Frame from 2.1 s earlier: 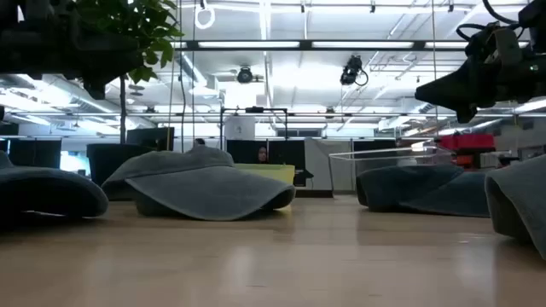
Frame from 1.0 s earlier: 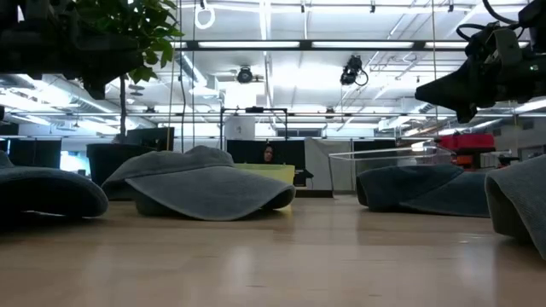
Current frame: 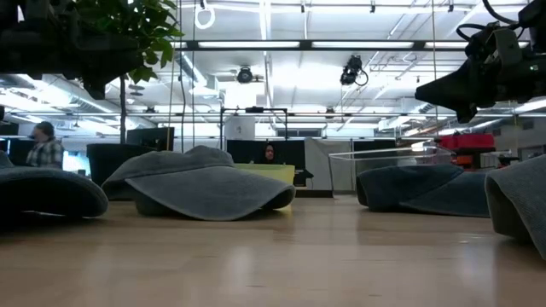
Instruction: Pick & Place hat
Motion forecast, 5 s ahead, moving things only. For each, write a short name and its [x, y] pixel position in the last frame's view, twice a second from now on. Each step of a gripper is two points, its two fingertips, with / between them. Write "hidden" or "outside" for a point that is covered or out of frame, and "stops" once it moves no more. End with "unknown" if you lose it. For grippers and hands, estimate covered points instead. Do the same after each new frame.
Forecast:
robot's left gripper: [142, 67]/[137, 52] [142, 67]/[137, 52] [142, 67]/[137, 52] [142, 67]/[137, 52] [142, 67]/[137, 52] [143, 67]/[137, 52] [143, 69]/[141, 57] [140, 76]/[142, 61] [138, 23]/[130, 7] [174, 23]/[174, 10] [193, 23]/[195, 13]
robot's right gripper: [416, 92]/[414, 96] [416, 92]/[414, 96] [416, 93]/[414, 97] [416, 92]/[414, 96] [416, 92]/[414, 96] [416, 93]/[414, 96] [415, 93]/[414, 98] [416, 101]/[418, 104] [415, 57]/[413, 67] [413, 11]/[407, 32] [418, 134]/[427, 146]

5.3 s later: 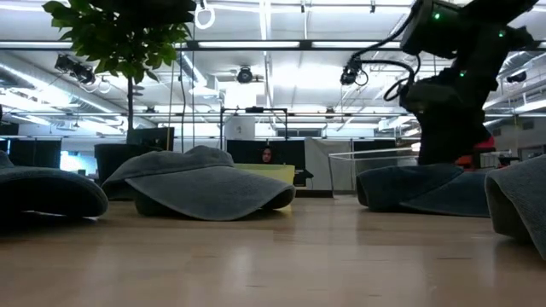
dark blue cap: [431, 190] [414, 146] [398, 102] [388, 92] [386, 135] [389, 156] [395, 164] [399, 171] stops
robot's left gripper: [193, 24]/[195, 14] [192, 24]/[195, 15] [192, 24]/[195, 15] [192, 24]/[195, 15] [192, 24]/[195, 15] [192, 24]/[195, 15] [192, 27]/[194, 18] [192, 26]/[194, 19] [189, 37]/[189, 24] [160, 102]/[163, 83] [3, 131]/[17, 114]
robot's right gripper: [421, 170]/[432, 175] [441, 195]/[448, 195] [391, 110]/[391, 110] [393, 65]/[394, 65] [382, 116]/[382, 116] [407, 132]/[408, 132] [402, 151]/[403, 151] [400, 137]/[404, 132] [344, 85]/[346, 91] [343, 93]/[344, 99] [343, 93]/[345, 99]

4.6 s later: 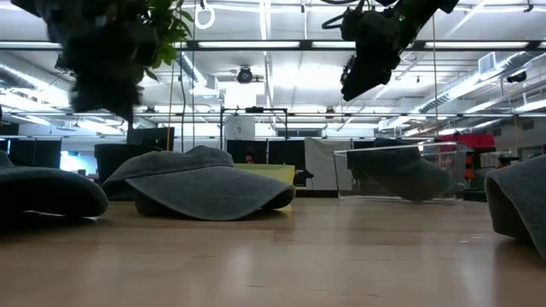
dark blue cap: [30, 186] [30, 186] [38, 172] [46, 157] [119, 126] [183, 107] [205, 98] [210, 96] [230, 68] [293, 87] [356, 80]
grey cap: [200, 183] [200, 183] [205, 184] [210, 184] [212, 184] [212, 184] [212, 184] [221, 183] stops
robot's left gripper: [128, 129]/[134, 112] outside outside/[18, 180] [62, 166]/[63, 165] [162, 63]/[163, 61] [194, 56]/[195, 54] [207, 33]/[208, 31] [209, 27]/[210, 24] [210, 25]/[210, 20] [205, 49]/[207, 35] [207, 44]/[209, 28]
robot's right gripper: [343, 93]/[345, 99] [343, 94]/[345, 99] [342, 93]/[343, 98] [333, 86]/[333, 90] [281, 7]/[265, 6] [223, 10]/outside [217, 61]/[200, 43] [222, 71]/[221, 69] [245, 24]/[245, 24] [282, 49]/[282, 49] [351, 54]/[351, 54]

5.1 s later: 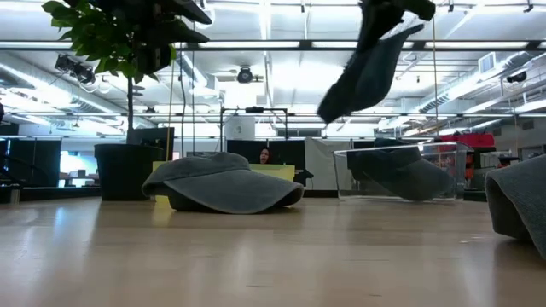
dark blue cap: [399, 171] [399, 172] [386, 175] [375, 177] [375, 177] [375, 177] [375, 177] [379, 177] [382, 177] stops
dark blue cap: [369, 77] [391, 132] [382, 146] [375, 157] [375, 156] [375, 155] [375, 155] [378, 159] [381, 163] [384, 166] [386, 166]
clear plastic bin: [401, 173] [401, 173] [391, 173] [383, 173] [383, 173] [383, 173] [383, 173] [385, 173] [388, 173] stops
robot's left gripper: [207, 44]/[209, 29] [206, 44]/[207, 29] [206, 48]/[206, 34] [207, 49]/[207, 35] [208, 50]/[208, 37] [207, 52]/[207, 39] [206, 53]/[207, 40] [207, 52]/[207, 40] [207, 52]/[206, 40] [207, 53]/[207, 40] [206, 59]/[206, 46]
robot's right gripper: [361, 52]/[361, 52] [382, 102]/[382, 102] [392, 153]/[392, 153] [383, 145]/[381, 143] [363, 103]/[359, 98] [401, 117]/[401, 115] [407, 146]/[407, 146] [376, 153]/[376, 153] [377, 176]/[377, 176] [382, 158]/[382, 158] [343, 95]/[343, 95]

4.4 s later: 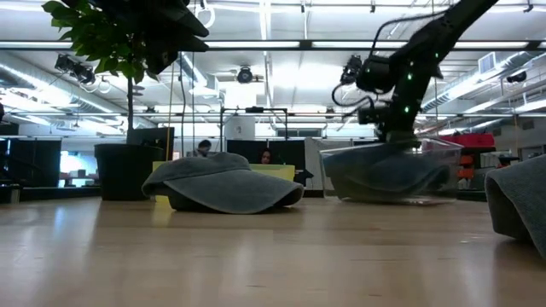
grey cap: [223, 183] [223, 183] [223, 183] [224, 184] [226, 184] [233, 172] [247, 123] [218, 143] [209, 152] [206, 171] [206, 178]
robot's left gripper: [207, 52]/[207, 40] [206, 53]/[206, 41] [211, 116]/[213, 106] [224, 136]/[225, 128] [213, 172]/[218, 166] [233, 161]/[233, 161] [242, 107]/[243, 106] [216, 133]/[217, 133] [207, 140]/[208, 141] [206, 161]/[207, 162] [208, 165]/[210, 165]
robot's right gripper: [380, 170]/[380, 170] [353, 104]/[353, 104] [338, 93]/[336, 94] [343, 84]/[336, 86] [342, 83]/[336, 85] [341, 88]/[335, 89] [341, 95]/[335, 96] stops

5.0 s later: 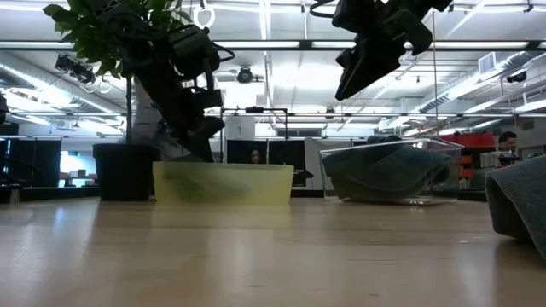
grey cap: [541, 205] [541, 205] [541, 205] [536, 203] [510, 197] [485, 191] [409, 159] [333, 128] [267, 118] [242, 136] [236, 159]
leafy plant in black pot: [127, 98] [127, 98] [127, 98] [127, 98] [127, 98] [127, 98] [122, 98] [118, 97] [110, 97] stops
robot's left gripper: [208, 165]/[210, 165] [207, 164]/[213, 166] [206, 165]/[212, 167] [207, 164]/[213, 166] [218, 160]/[224, 161] [218, 160]/[224, 161] [218, 159]/[224, 160] [218, 125]/[225, 124] [214, 80]/[220, 77] stops
robot's right gripper: [344, 96]/[338, 98] [392, 51]/[377, 66] [506, 19]/[461, 61] outside outside [522, 183]/[520, 183] [410, 114]/[410, 114] [329, 87]/[329, 87] [282, 85]/[282, 85] [249, 104]/[249, 104] [243, 152]/[242, 151]

